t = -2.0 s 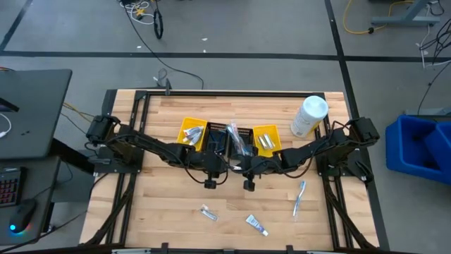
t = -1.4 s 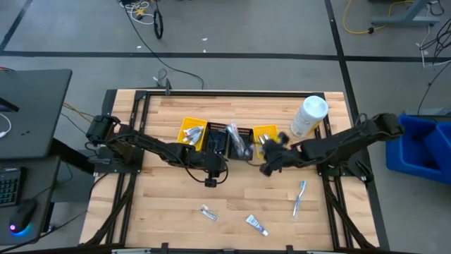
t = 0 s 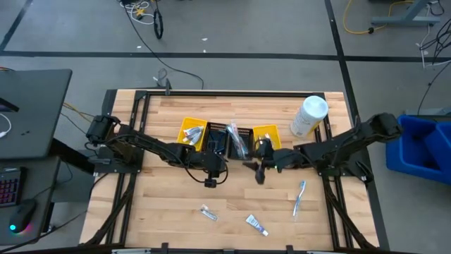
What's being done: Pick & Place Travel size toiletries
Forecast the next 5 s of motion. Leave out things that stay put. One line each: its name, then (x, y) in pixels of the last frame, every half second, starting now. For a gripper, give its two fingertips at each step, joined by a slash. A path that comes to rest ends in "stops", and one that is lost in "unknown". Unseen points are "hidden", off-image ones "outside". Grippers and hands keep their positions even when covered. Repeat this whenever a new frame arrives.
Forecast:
white and blue toothpaste tube: (256, 225) (256, 225) (256, 225) (256, 224) (252, 211) (246, 189) (239, 167) (237, 161) (236, 160) (235, 159) (221, 150)
robot's left gripper: (228, 162)/(227, 170) (228, 162)/(227, 170) (228, 162)/(227, 170) (228, 162)/(227, 170) (229, 167)/(227, 175) (232, 160)/(234, 167) (232, 156)/(235, 162) (232, 157)/(235, 161) (233, 158)/(234, 160) (233, 158)/(234, 160) (225, 156)/(226, 157)
robot's right gripper: (242, 162)/(245, 155) (243, 206)/(245, 198) (260, 235)/(264, 227) (260, 231)/(262, 224) (255, 219)/(256, 215) (251, 174)/(253, 170) (242, 165)/(244, 161) (240, 164)/(242, 160) (240, 164)/(242, 160) (239, 166)/(242, 160) (238, 168)/(244, 158)

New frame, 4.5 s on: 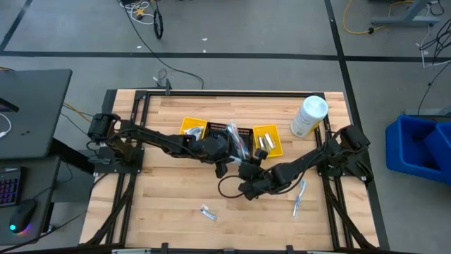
white and blue toothpaste tube: (235, 159) (221, 150) (206, 140) (195, 132) stops
robot's left gripper: (233, 158)/(234, 160) (225, 156)/(226, 157) (194, 123)/(194, 124) (193, 129)/(194, 129) (192, 132)/(194, 134) (192, 134)/(196, 139) (206, 146)/(208, 152) (212, 165)/(212, 172) (213, 192)/(211, 199) (211, 209)/(209, 217) (210, 211)/(207, 218)
robot's right gripper: (239, 166)/(242, 160) (238, 168)/(244, 158) (238, 167)/(243, 158) (238, 167)/(243, 157) (237, 167)/(242, 158) (237, 172)/(242, 161) (236, 178)/(240, 167) (235, 178)/(239, 168) (230, 188)/(234, 178) (226, 192)/(230, 183) (226, 193)/(230, 184)

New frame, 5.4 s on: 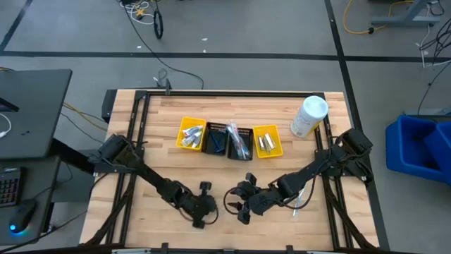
robot's left gripper: (215, 207)/(215, 208) (228, 196)/(228, 197) (237, 193)/(237, 195) (237, 193)/(237, 195) (237, 193)/(237, 196) (236, 189)/(236, 196) (219, 170)/(220, 177) (205, 160)/(205, 167) (199, 159)/(200, 165) stops
robot's right gripper: (228, 203)/(230, 193) (233, 202)/(235, 189) (237, 199)/(238, 188) (239, 195)/(240, 191) (239, 195)/(239, 192) (243, 194)/(244, 191) (257, 169)/(258, 166) (270, 145)/(273, 143) (266, 144)/(270, 141) (264, 152)/(272, 147) (290, 175)/(298, 171)

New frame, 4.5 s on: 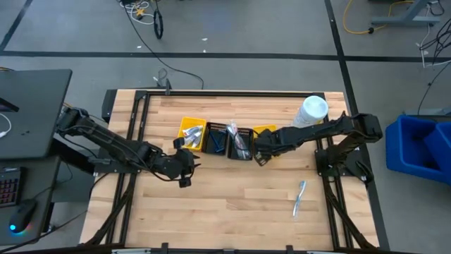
wrapped blue toothbrush: (299, 199) hidden hidden hidden (299, 199) (276, 177) (253, 155) (243, 140) (242, 138) stops
robot's right gripper: (264, 152)/(272, 147) (290, 175)/(298, 171) (299, 197)/(311, 196) (298, 195)/(310, 197) (297, 194)/(303, 195) (282, 182)/(283, 182) (253, 157)/(254, 156) (239, 126)/(241, 126) (239, 130)/(241, 129) (240, 134)/(247, 131) (237, 147)/(239, 141)

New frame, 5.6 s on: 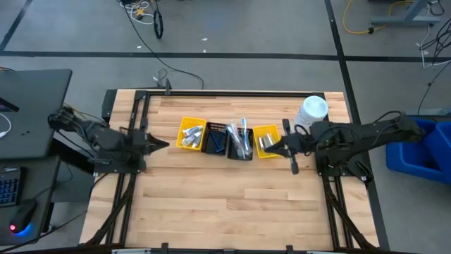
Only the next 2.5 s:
robot's right gripper: (264, 150)/(264, 149) (279, 151)/(279, 151) (285, 153)/(285, 153) (282, 156)/(282, 156) stops

